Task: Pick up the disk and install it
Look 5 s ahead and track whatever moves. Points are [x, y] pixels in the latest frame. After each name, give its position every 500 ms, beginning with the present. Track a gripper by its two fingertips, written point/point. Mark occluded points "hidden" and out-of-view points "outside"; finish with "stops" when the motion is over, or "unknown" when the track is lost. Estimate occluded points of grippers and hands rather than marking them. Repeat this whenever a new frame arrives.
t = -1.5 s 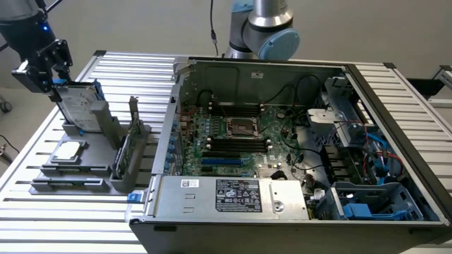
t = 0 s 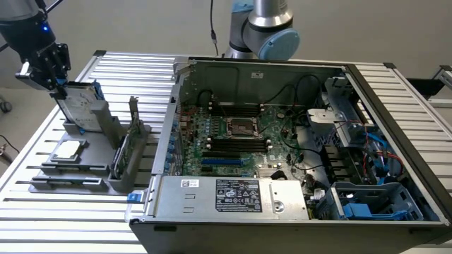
hard drive in blue caddy: [83, 108] [83, 108] [83, 109] [83, 109] [83, 109] [82, 108] [81, 107] [80, 105] [80, 104] [78, 100] [76, 92]
gripper: [68, 93]/[63, 100] [68, 94]/[63, 100] [68, 94]/[63, 101] [67, 95]/[62, 101] [67, 95]/[62, 101] [67, 95]/[62, 101] [67, 95]/[62, 101] [66, 93]/[61, 99] [65, 90]/[60, 97] [63, 86]/[58, 92] [59, 78]/[53, 84]

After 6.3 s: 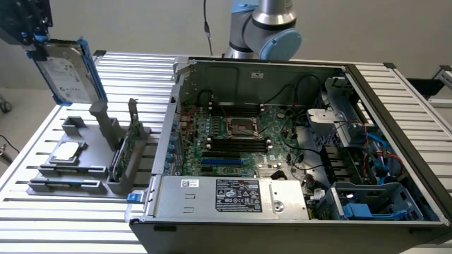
hard drive in blue caddy: [70, 73] [73, 64] [78, 56] [84, 48] [92, 40] [102, 37] [113, 37] [121, 40] [129, 43] [138, 46] [146, 49]
gripper: [50, 56]/[44, 62] [53, 47]/[47, 53] [58, 37]/[51, 44] [64, 27]/[57, 33] [72, 18]/[65, 24] [81, 12]/[74, 18] [93, 14]/[86, 20] [98, 17]/[92, 24] [103, 22]/[97, 28] [112, 25]/[106, 32] [124, 28]/[119, 36]

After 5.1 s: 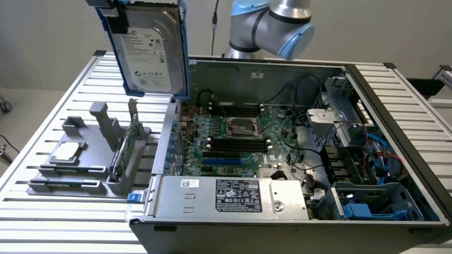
hard drive in blue caddy: [148, 49] [162, 53] [176, 56] [191, 60] [204, 64] [219, 68] [235, 72] [252, 76] [270, 80] [289, 85] [307, 90]
gripper: [127, 29]/[121, 37] [140, 33]/[135, 40] [153, 36]/[149, 44] [167, 40]/[163, 48] [181, 43]/[178, 52] [196, 47]/[194, 56] [211, 51]/[209, 60] [227, 55]/[226, 65] [243, 59]/[243, 69] [260, 63]/[261, 74] [278, 68]/[280, 79]

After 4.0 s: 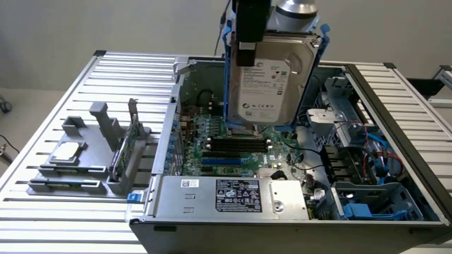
hard drive in blue caddy: [270, 80] [289, 85] [307, 90] [325, 95] [345, 101] [358, 108] [370, 116] [382, 126] [395, 136] [410, 146] [419, 155]
gripper: [243, 59]/[243, 69] [260, 63]/[261, 74] [278, 68]/[280, 79] [296, 72]/[300, 84] [314, 78]/[319, 90] [330, 84]/[335, 97] [341, 93]/[348, 106] [354, 102]/[361, 117] [368, 112]/[377, 128] [387, 120]/[397, 137] [407, 128]/[418, 145]

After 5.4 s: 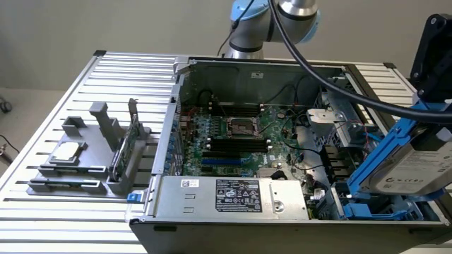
hard drive in blue caddy: [422, 160] [416, 163] [411, 165] [409, 166] [407, 167] [405, 168] [403, 169] stops
gripper: [411, 133]/[423, 151] [405, 137]/[416, 155] [400, 142]/[410, 159] [398, 146]/[407, 163] [396, 147]/[406, 164] [395, 146]/[404, 163] [394, 147]/[403, 164] stops

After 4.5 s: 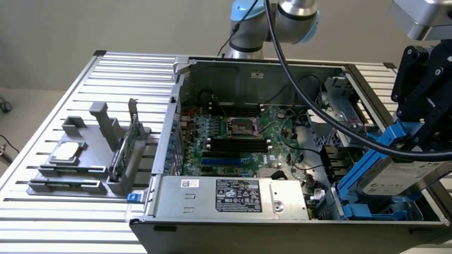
hard drive in blue caddy: [400, 168] [400, 169] [400, 169] [398, 171] [396, 173] [393, 175] [391, 176] [383, 184] [376, 192] [369, 200] [364, 205]
gripper: [392, 146]/[401, 163] [391, 147]/[400, 163] [391, 147]/[400, 164] [391, 149]/[400, 166] [390, 152]/[399, 169] [388, 151]/[397, 168] [386, 153]/[394, 169] [384, 154]/[392, 171] [382, 156]/[390, 172] [380, 153]/[390, 175] [378, 150]/[391, 178]

